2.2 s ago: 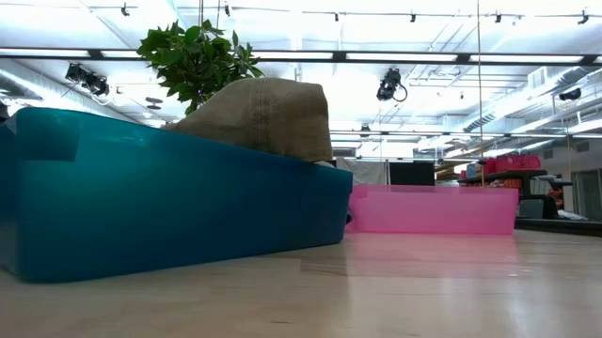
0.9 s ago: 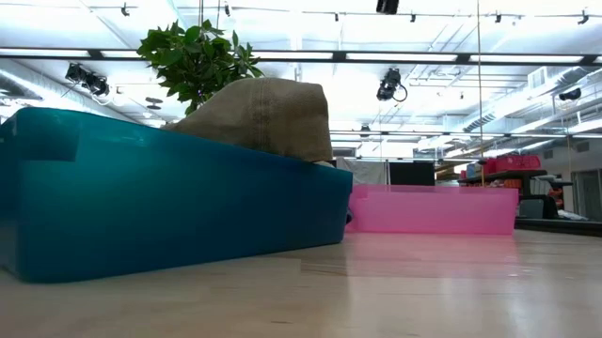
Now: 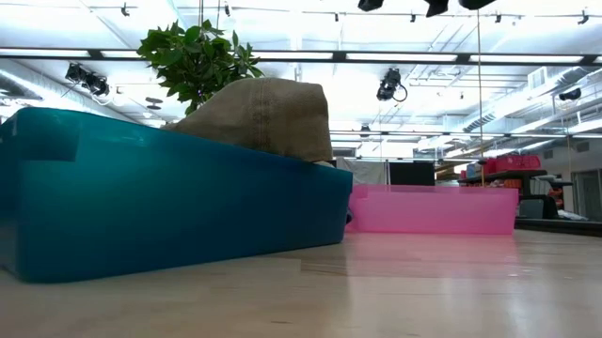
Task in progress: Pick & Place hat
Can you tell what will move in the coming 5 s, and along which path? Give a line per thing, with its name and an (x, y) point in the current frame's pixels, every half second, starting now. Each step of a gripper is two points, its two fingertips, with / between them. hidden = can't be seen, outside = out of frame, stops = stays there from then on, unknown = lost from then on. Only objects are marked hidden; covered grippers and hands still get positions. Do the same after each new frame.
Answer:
tan baseball cap: hidden hidden hidden (320, 0) (310, 0) (322, 2) (270, 1) (239, 8) (223, 9) (213, 1) (200, 6)
robot's left gripper: outside outside outside outside outside outside outside outside outside outside (210, 12)/(227, 5)

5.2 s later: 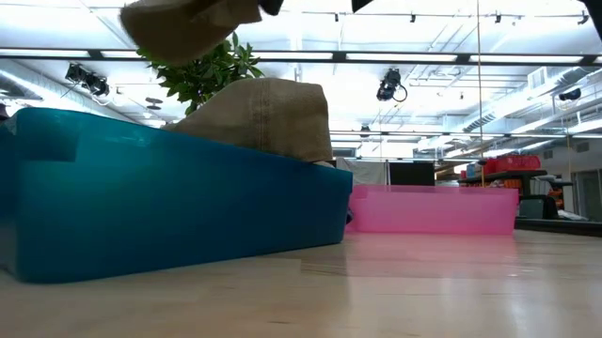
tan baseball cap: (192, 9) (173, 7) (176, 0) (185, 0) (194, 0) (196, 0) (196, 0) (198, 0) (185, 0) (174, 0) (171, 0)
robot's left gripper: (218, 14)/(231, 2) outside outside outside outside outside outside outside outside outside outside

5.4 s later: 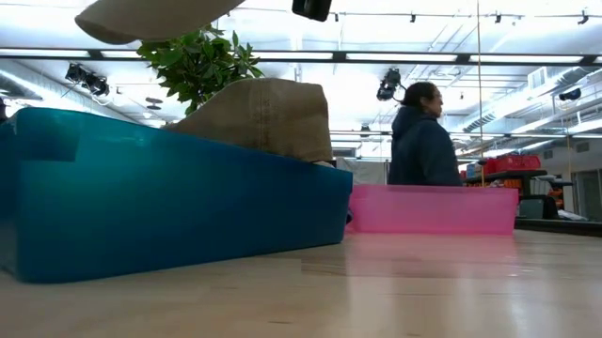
tan baseball cap: (169, 0) (182, 3) (194, 6) (202, 35) (182, 61) (184, 72) (198, 88) (207, 95) (213, 96) stops
robot's left gripper: outside outside outside outside outside (149, 9)/(148, 9) (149, 79)/(149, 79) (193, 85)/(188, 79) (233, 92)/(228, 82) (232, 38)/(231, 20) outside
robot's right gripper: outside outside outside outside outside outside outside outside outside outside/(336, 21) (330, 9)/(336, 39)

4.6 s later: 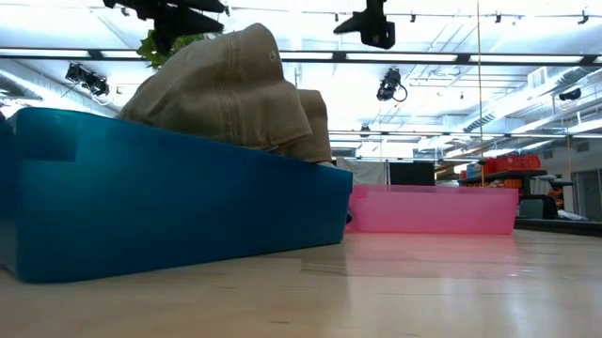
dark navy cap: (268, 199) (268, 199) (268, 199) (268, 199) (268, 199) (268, 199) (268, 199) (261, 191) (245, 171) (225, 101) (227, 32)
robot's left gripper: (227, 30)/(228, 12) outside (170, 74)/(163, 71) (157, 115)/(138, 118) (169, 171)/(148, 178) (178, 194)/(160, 202) (180, 203)/(164, 212) (173, 207)/(173, 207) (173, 167)/(173, 167) (188, 75)/(188, 75) outside
robot's right gripper: outside/(336, 30) (328, 19)/(335, 43) (328, 15)/(332, 37) (331, 13)/(335, 35) outside/(317, 14) outside outside outside outside outside outside

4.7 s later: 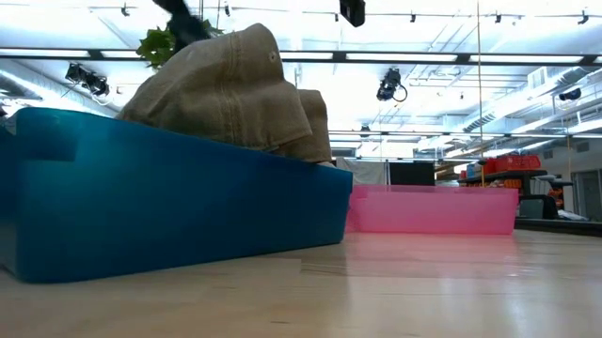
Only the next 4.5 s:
dark navy cap: (216, 68) (233, 8) (252, 0) hidden hidden hidden hidden (359, 0) (372, 1) (388, 0)
robot's left gripper: (198, 31)/(198, 31) outside outside outside outside outside outside outside outside outside

